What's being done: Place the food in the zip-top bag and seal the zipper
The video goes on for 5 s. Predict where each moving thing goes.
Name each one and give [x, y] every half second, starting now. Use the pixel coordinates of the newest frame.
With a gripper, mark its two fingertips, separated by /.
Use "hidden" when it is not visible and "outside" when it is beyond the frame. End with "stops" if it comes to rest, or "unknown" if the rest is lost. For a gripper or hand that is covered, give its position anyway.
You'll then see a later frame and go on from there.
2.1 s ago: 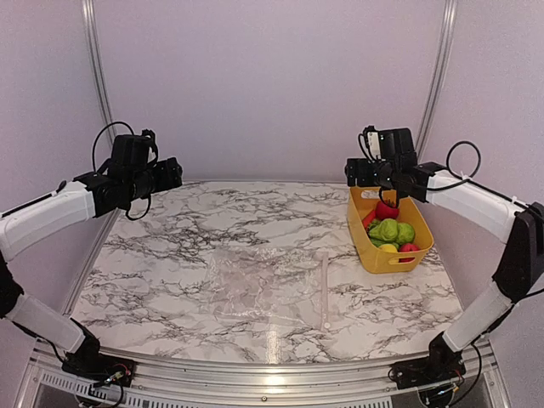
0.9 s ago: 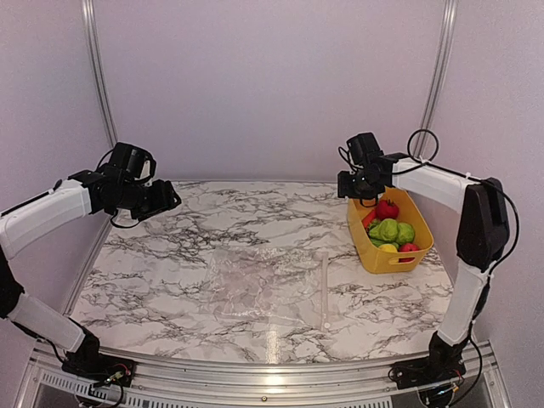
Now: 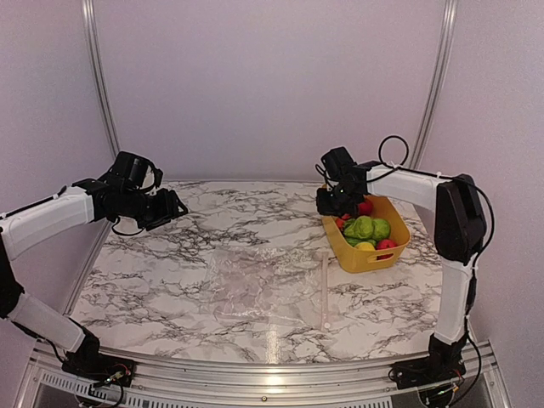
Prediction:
clear zip-top bag: [267, 286] [267, 286] [267, 286] [267, 286] [267, 286] [267, 286] [266, 285] [247, 280] [210, 268] stops
robot's left gripper: [171, 219]/[187, 211] [181, 218]/[197, 211] [212, 249]/[230, 249] [202, 276]/[220, 275] [205, 271]/[207, 271] [182, 257]/[194, 258] [207, 269]/[215, 269] [197, 265]/[197, 265] [134, 218]/[156, 224] [230, 217]/[249, 222] [258, 258]/[272, 263]
robot's right gripper: [322, 212]/[326, 212] [328, 203]/[339, 205] [343, 241]/[350, 241] [342, 252]/[350, 252] [340, 253]/[347, 253] [333, 251]/[340, 250] [327, 247]/[335, 247] [322, 245]/[329, 244] [315, 243]/[322, 242] [315, 230]/[331, 229] [321, 222]/[337, 221]

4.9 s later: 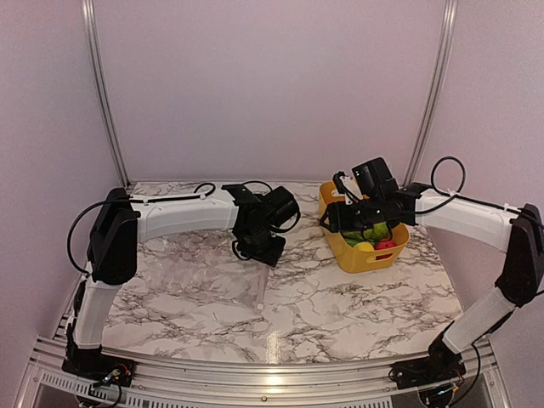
clear zip-top bag: [210, 268] [210, 268] [214, 261] [222, 242] [227, 232] [237, 224] [238, 212] [240, 200] [237, 202] [219, 202] [221, 208]
robot's left gripper: [258, 257]/[273, 262] [258, 267]/[266, 270] [258, 256]/[258, 256] [257, 210]/[257, 210] [253, 206]/[253, 206] [242, 202]/[261, 202] [250, 201]/[265, 202] [227, 176]/[227, 176] [227, 183]/[227, 183] [220, 186]/[220, 186] [222, 195]/[222, 195]
robot's right gripper: [320, 222]/[337, 222] [322, 222]/[339, 222] [316, 218]/[332, 219] [279, 202]/[294, 205] [264, 199]/[278, 203] [266, 192]/[266, 192] [263, 186]/[263, 186] [279, 194]/[279, 194] [274, 195]/[281, 196] [282, 173]/[292, 175] [339, 197]/[358, 198]

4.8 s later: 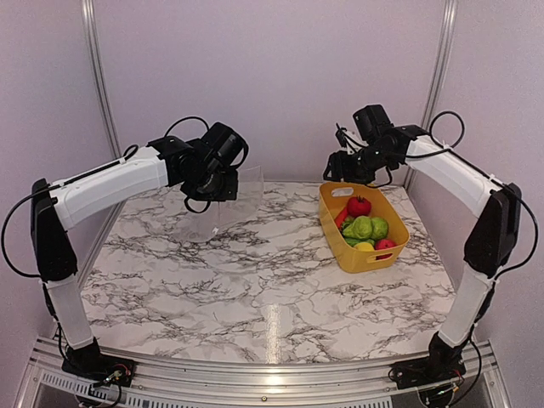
clear zip-top bag: [220, 207] [222, 211] [222, 212] [222, 212] [222, 212] [223, 211] [229, 213] [241, 212] [250, 207] [255, 204] [254, 201]
light green pear-shaped fruit: [360, 228] [360, 228] [360, 228] [358, 228] [357, 228] [357, 198] [305, 169] [281, 173] [281, 179] [269, 197] [242, 227]
robot's left gripper: [222, 192]/[222, 192] [225, 196]/[225, 196] [225, 198]/[225, 198] [225, 200]/[225, 200] [226, 200]/[226, 200] [228, 198]/[228, 198] [237, 198]/[237, 198] [256, 196]/[256, 196] [261, 179]/[261, 179] [261, 177]/[261, 177] [256, 176]/[256, 176]
robot's right gripper: [324, 177]/[343, 179] [348, 211]/[370, 213] [349, 212]/[376, 215] [344, 222]/[369, 226] [343, 226]/[362, 230] [347, 197]/[365, 202] [293, 156]/[310, 162] [266, 164]/[282, 169] [270, 168]/[290, 169] [273, 171]/[298, 168] [262, 159]/[296, 157]

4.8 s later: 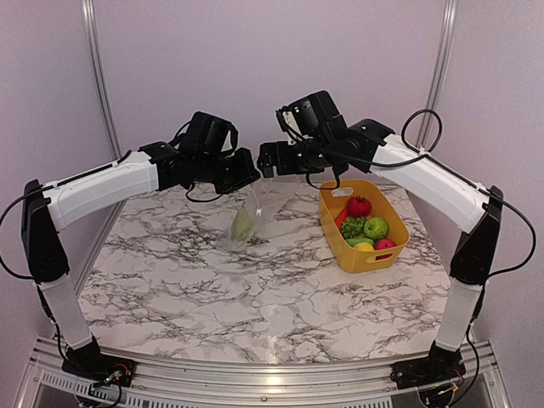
red tomato: [359, 207] [359, 207] [359, 207] [359, 207] [359, 207] [359, 207] [356, 207] [358, 200] [352, 185] [316, 170] [285, 178]
robot's left gripper: [258, 176]/[258, 176] [254, 178]/[254, 178] [246, 180]/[246, 180] [246, 181]/[246, 181] [244, 183]/[244, 183] [241, 188]/[241, 188] [235, 188]/[235, 188] [233, 190]/[233, 190] [240, 194]/[240, 194] [252, 202]/[252, 202] [257, 200]/[257, 200]
robot's right gripper: [259, 165]/[294, 162] [286, 165]/[317, 166] [346, 186]/[369, 190] [350, 207]/[370, 209] [345, 199]/[369, 200] [347, 204]/[371, 206] [345, 207]/[369, 208] [347, 204]/[367, 207] [342, 180]/[364, 183] [299, 168]/[322, 168] [261, 173]/[281, 173]

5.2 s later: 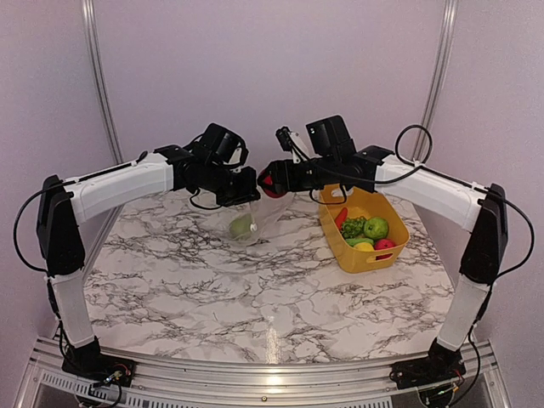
clear zip-top bag: [254, 211] [255, 211] [258, 212] [258, 211] [253, 202] [244, 183] [231, 189] [218, 196] [207, 207] [205, 212] [206, 212]
light green pear-shaped fruit: [242, 225] [242, 225] [242, 226] [241, 226] [235, 221] [225, 214] [209, 234] [217, 241] [184, 234] [173, 231] [173, 231]
red tomato: [275, 184] [281, 181] [271, 211] [271, 216] [261, 217] [244, 213] [227, 228] [229, 228] [197, 235] [186, 239] [186, 239]
robot's left gripper: [258, 197]/[258, 197] [258, 196]/[258, 196] [256, 194]/[256, 194] [255, 193]/[255, 193] [249, 196]/[259, 193] [247, 186]/[247, 186] [236, 160]/[236, 160] [207, 168]/[207, 168] [205, 178]/[205, 178] [216, 192]/[216, 192] [218, 196]/[218, 196]
robot's right gripper: [259, 181]/[279, 180] [266, 180]/[288, 178] [266, 167]/[292, 166] [290, 192]/[310, 191] [291, 191]/[291, 191] [280, 165]/[280, 165] [272, 150]/[286, 155] [309, 145]/[325, 150] [335, 176]/[352, 179] [345, 201]/[362, 201] [366, 219]/[384, 216]

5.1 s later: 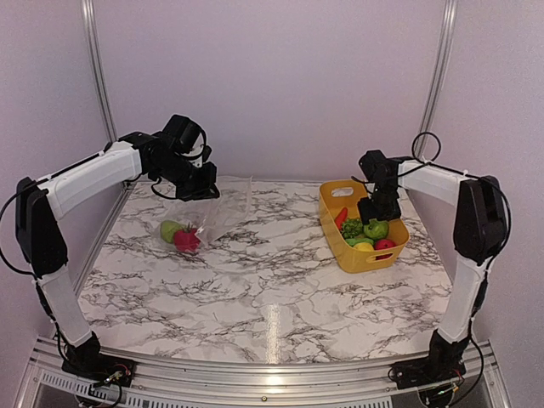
clear zip-top bag: [206, 212] [206, 212] [207, 212] [207, 212] [209, 213] [216, 215] [224, 216] [226, 216] [230, 215] stops
light green pear-shaped fruit: [173, 231] [173, 231] [173, 231] [173, 231] [175, 232] [182, 234] [191, 239] [194, 241] [198, 241] stops
red tomato: [186, 239] [186, 239] [186, 239] [186, 239] [189, 239] [198, 241] [209, 243] [213, 243] [216, 242] stops
round green apple: [376, 229] [375, 228] [375, 228] [374, 217] [344, 196] [284, 183] [261, 178] [255, 177] [257, 178] [239, 196] [214, 220]
robot's left gripper: [218, 196]/[218, 196] [218, 197]/[218, 197] [219, 197]/[219, 197] [221, 196]/[221, 196] [221, 196]/[221, 196] [228, 194]/[228, 194] [240, 187]/[240, 187] stops
robot's right gripper: [366, 223]/[386, 219] [365, 230]/[389, 224] [364, 234]/[386, 228] [365, 223]/[384, 220] [328, 191]/[349, 190] [264, 180]/[283, 181] [255, 183]/[273, 184] [247, 185]/[267, 182] [245, 189]/[271, 186] [248, 176]/[278, 173] [268, 182]/[293, 180]

